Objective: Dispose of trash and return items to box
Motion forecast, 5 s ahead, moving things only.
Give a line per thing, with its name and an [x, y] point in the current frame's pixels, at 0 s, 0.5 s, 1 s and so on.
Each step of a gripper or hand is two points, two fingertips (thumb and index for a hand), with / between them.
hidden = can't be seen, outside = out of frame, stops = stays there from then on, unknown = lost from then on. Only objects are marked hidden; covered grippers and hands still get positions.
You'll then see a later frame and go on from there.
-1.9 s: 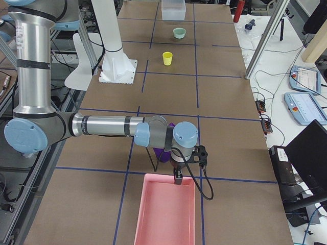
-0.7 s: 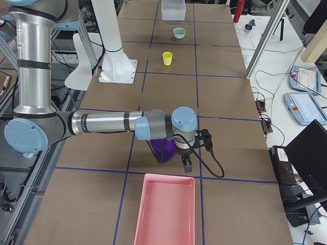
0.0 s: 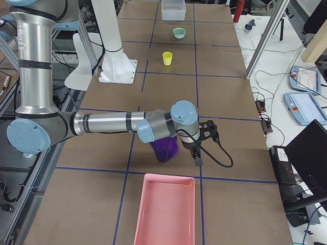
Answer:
yellow cup: [168, 59] [168, 59] [168, 59] [168, 59] [168, 59] [168, 59] [168, 59] [169, 57] [175, 50] hidden hidden
green-handled reacher stick: hidden [16, 193] [26, 178] [41, 155] [49, 142] hidden [66, 103] [65, 101] [62, 106] [66, 105] [71, 103]
hand on the right: outside outside outside outside outside outside [66, 91]/[63, 101] [57, 93]/[61, 101] [55, 94]/[56, 100] [60, 92]/[61, 99] [66, 91]/[67, 98]
robot's left gripper: outside/[196, 0] [195, 17]/[192, 20] [179, 35]/[180, 38] [165, 50]/[167, 53] [161, 54]/[162, 57] [164, 52]/[165, 55] [166, 53]/[167, 56] [167, 55]/[167, 56] [176, 44]/[176, 44] [193, 17]/[193, 17] outside
robot's right gripper: [193, 146]/[198, 163] [195, 144]/[202, 161] [195, 145]/[201, 162] [194, 146]/[200, 163] [194, 146]/[200, 163] [194, 147]/[200, 164] [194, 147]/[200, 164] [194, 146]/[200, 163] [194, 146]/[200, 163] [195, 139]/[202, 156] [196, 132]/[204, 147]

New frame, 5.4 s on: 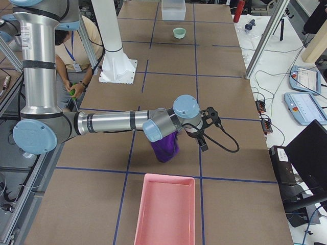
yellow cup: hidden hidden [174, 4] [172, 8] [171, 12] stops
purple cloth: [166, 143] [166, 143] [166, 143] [166, 143] [166, 143] [166, 143] [166, 143] [166, 144] [171, 144] [175, 145] [181, 161]
green-handled reacher stick: [75, 102] [73, 105] [72, 106] [73, 104] [74, 101] [76, 97] [77, 96] [77, 96] [78, 93] [78, 91] [79, 90]
hand on the left: [72, 89]/[71, 93] [69, 92]/[67, 95] [68, 92]/[66, 96] [71, 90]/[69, 93] [73, 87]/[71, 91] [76, 84]/[73, 90] outside outside outside [76, 81]/[75, 86] [77, 80]/[75, 86]
hand on the right: [71, 89]/[72, 96] [68, 92]/[69, 98] [69, 91]/[70, 97] [76, 84]/[78, 89] [82, 79]/[84, 83] [80, 80]/[82, 85] stops
robot's left gripper: outside outside [173, 3]/[173, 3] [171, 8]/[170, 8] [171, 10]/[169, 11] [176, 8]/[173, 10] [186, 5]/[181, 9] [189, 3]/[183, 7] stops
robot's right gripper: [195, 132]/[204, 147] [195, 132]/[203, 147] [194, 132]/[202, 148] [192, 134]/[199, 150] [192, 133]/[198, 149] [191, 124]/[198, 138] [178, 116]/[183, 128] [166, 124]/[171, 134] [165, 134]/[166, 136] [174, 136]/[175, 137] [185, 150]/[185, 150]

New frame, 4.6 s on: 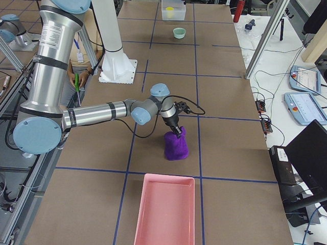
mint green bowl: [179, 33] [179, 33] [179, 33] [179, 33] [179, 33] [179, 33] [179, 32] [178, 29] [179, 20] [180, 6] [178, 4]
purple cloth: [176, 145] [182, 166] [173, 206] [171, 213] stops
robot's left gripper: [190, 2]/[184, 6] [191, 1]/[185, 5] outside/[188, 3] outside/[188, 4] [183, 15]/[182, 18] [178, 26]/[178, 28] [177, 30]/[177, 32] [176, 31]/[176, 31] [180, 18]/[180, 18] [182, 1]/[182, 1] [180, 1]/[180, 1]
robot's right gripper: [179, 138]/[179, 138] [186, 156]/[186, 157] [180, 189]/[182, 191] [180, 164]/[183, 177] [186, 139]/[189, 156] [187, 135]/[190, 151] stops

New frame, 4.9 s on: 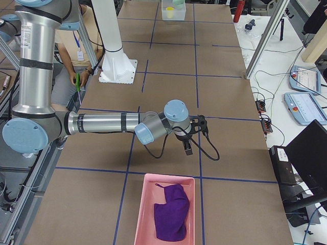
mint green bowl: [178, 3] [178, 6] [178, 10] [177, 13] stops
hand on the left: [77, 80]/[76, 86] [70, 88]/[69, 93] [63, 96]/[63, 101] [56, 104]/[56, 109] stops
robot's left gripper: [180, 0]/[180, 1] [180, 1]/[180, 1] [181, 1]/[180, 1] outside/[182, 1] outside/[184, 0] outside/[180, 0] stops
robot's right gripper: [186, 136]/[190, 152] [186, 135]/[190, 152] [186, 136]/[190, 152] [187, 135]/[190, 151] [188, 136]/[192, 152] [179, 140]/[180, 156] [176, 133]/[177, 149] [175, 134]/[176, 150] [171, 140]/[172, 156] [166, 147]/[166, 164] [167, 146]/[168, 163]

